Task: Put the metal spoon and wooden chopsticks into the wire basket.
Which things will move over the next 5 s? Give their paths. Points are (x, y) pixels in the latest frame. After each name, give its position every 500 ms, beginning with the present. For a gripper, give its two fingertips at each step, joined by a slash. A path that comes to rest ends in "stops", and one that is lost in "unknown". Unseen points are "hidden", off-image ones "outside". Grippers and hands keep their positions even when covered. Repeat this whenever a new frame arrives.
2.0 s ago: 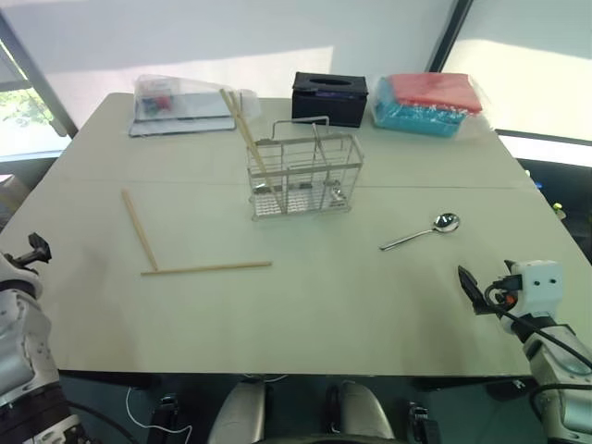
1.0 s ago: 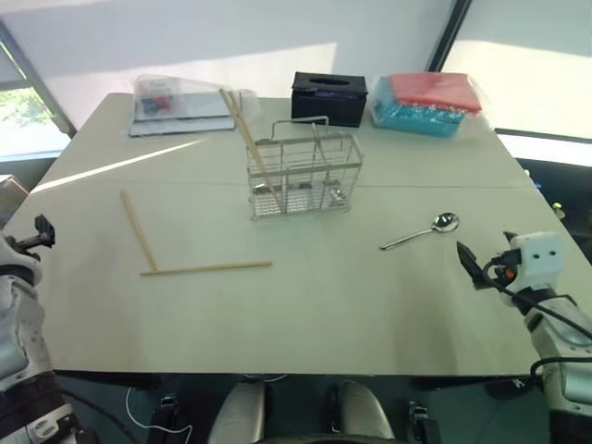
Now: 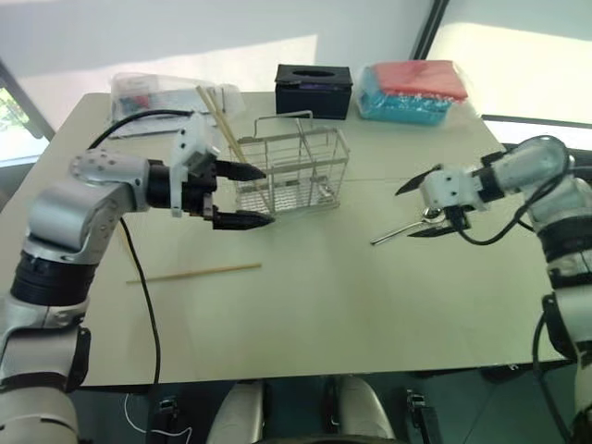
metal spoon: (413, 226) (413, 226) (413, 226) (413, 226) (410, 223) (411, 215) (431, 100) (348, 65) (316, 136) (313, 162) (313, 162)
left gripper: (276, 220)/(267, 176) (282, 232)/(275, 189) (280, 223)/(269, 179) (283, 213)/(270, 170) (284, 200)/(269, 159) (283, 189)/(266, 148) (265, 166)/(241, 128) (261, 155)/(237, 118) (260, 155)/(236, 115) (234, 146)/(206, 112) (123, 115)/(85, 102)
right gripper: (407, 236)/(395, 194) (405, 243)/(392, 208) (399, 241)/(390, 215) (397, 240)/(392, 219) (401, 231)/(397, 219) (407, 218)/(404, 212) (422, 91)/(424, 85) (344, 55)/(350, 51) (314, 125)/(323, 118) (326, 135)/(343, 120) (380, 175)/(389, 146)

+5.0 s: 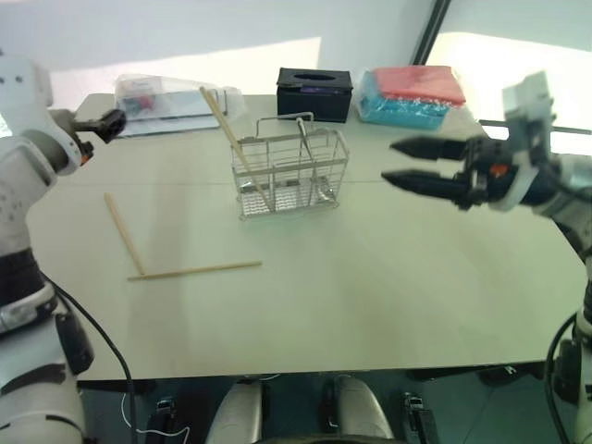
wooden chopstick: (125, 234) (131, 231) (131, 231) (131, 231) (130, 234) (148, 129) (167, 23) (246, 54) (269, 81) (279, 151) (279, 151)
wooden chopstick: (194, 273) (201, 269) (201, 269) (201, 269) (205, 296) (207, 302) (209, 308) stops
left gripper: (123, 115)/(85, 102) (122, 174)/(85, 171) (142, 203)/(99, 203) (128, 212)/(111, 215) (120, 212)/(113, 215) (143, 106)/(136, 107) (166, 0)/(158, 0) (252, 0)/(245, 0) (276, 63)/(268, 60) (293, 82)/(255, 66) (266, 117)/(242, 83)
right gripper: (380, 175)/(389, 146) (358, 212)/(366, 184) (358, 228)/(366, 202) (359, 221)/(370, 194) (360, 218)/(371, 191) (361, 218)/(372, 191) (362, 218)/(374, 191) (367, 215)/(381, 191) (375, 193)/(390, 171) (378, 202)/(394, 179) (376, 243)/(385, 215)

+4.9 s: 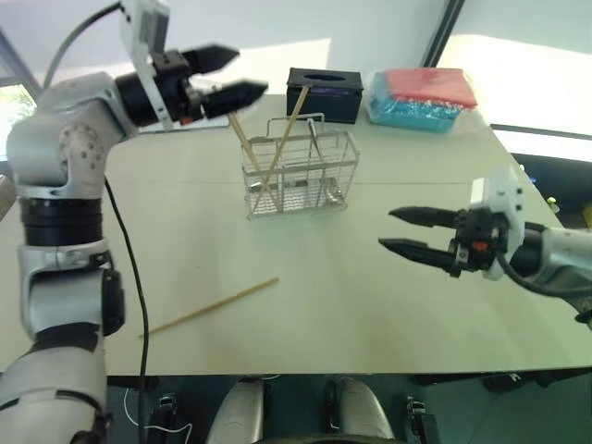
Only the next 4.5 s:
wooden chopstick: (209, 308) (209, 308) (209, 308) (211, 307) (226, 270) (246, 225) (266, 195) (262, 81) (263, 91) (257, 142)
left gripper: (269, 86)/(240, 53) (251, 242)/(247, 203) (257, 294)/(258, 258) (256, 291)/(255, 279) (269, 255)/(267, 248) (286, 212)/(284, 206) (303, 172)/(301, 166) (271, 33)/(265, 32) (277, 21)/(262, 16) (294, 55)/(263, 43)
right gripper: (377, 241)/(388, 213) (368, 252)/(376, 224) (362, 254)/(371, 226) (363, 246)/(375, 220) (364, 238)/(376, 212) (364, 231)/(377, 204) (364, 228)/(377, 201) (362, 225)/(375, 200) (361, 221)/(374, 196) (361, 214)/(375, 190)

